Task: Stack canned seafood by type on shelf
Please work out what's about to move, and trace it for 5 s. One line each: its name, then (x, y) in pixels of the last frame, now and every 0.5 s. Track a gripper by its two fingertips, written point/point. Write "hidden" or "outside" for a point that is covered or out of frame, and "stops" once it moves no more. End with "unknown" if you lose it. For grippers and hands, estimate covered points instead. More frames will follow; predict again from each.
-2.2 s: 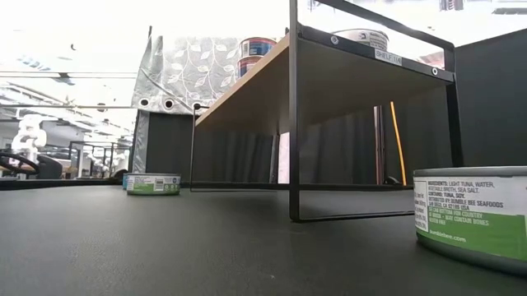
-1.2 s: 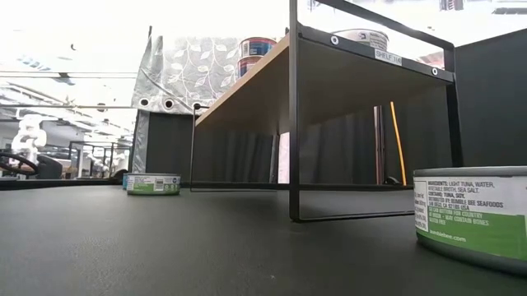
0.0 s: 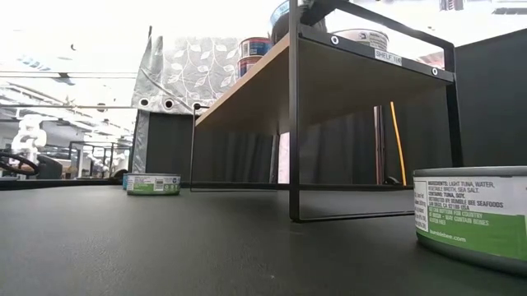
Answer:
light blue seafood can: (291, 12) (297, 22) (304, 33) stops
right gripper: (273, 39)/(306, 22) (273, 44)/(315, 27) outside outside outside outside outside outside outside outside outside

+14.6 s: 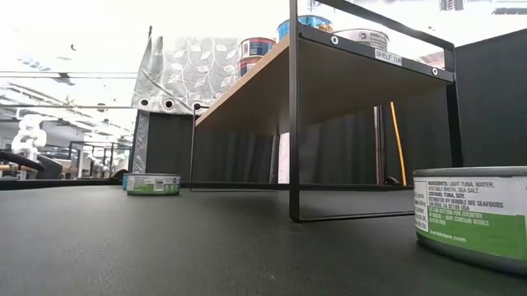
green and white tuna can: hidden hidden hidden (346, 5) (348, 7) (355, 13) (359, 16) stops

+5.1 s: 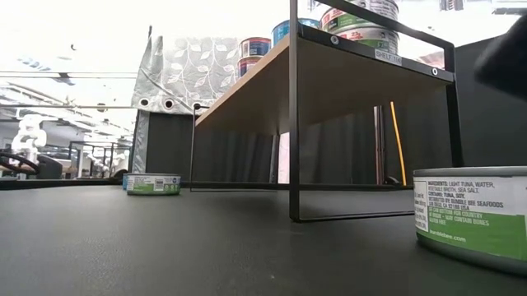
green and white tuna can: (486, 219) (486, 219) (495, 220) (509, 220) (513, 215) (518, 187) (522, 160) (523, 159) hidden hidden hidden

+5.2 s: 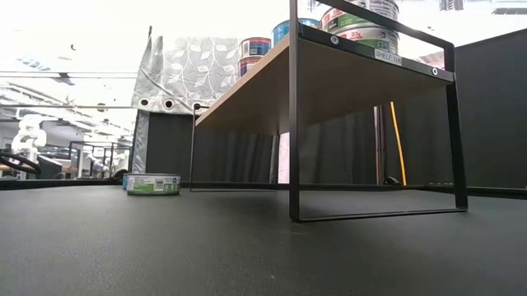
green and white tuna can: hidden hidden (352, 2) (361, 3) (367, 3) (367, 3) (367, 3) (359, 2) stops
left gripper: outside outside outside outside (142, 2)/(156, 0) outside (142, 8)/(158, 0) (143, 11)/(160, 0) (136, 33)/(156, 22) (132, 86)/(143, 82) (129, 139)/(137, 139)

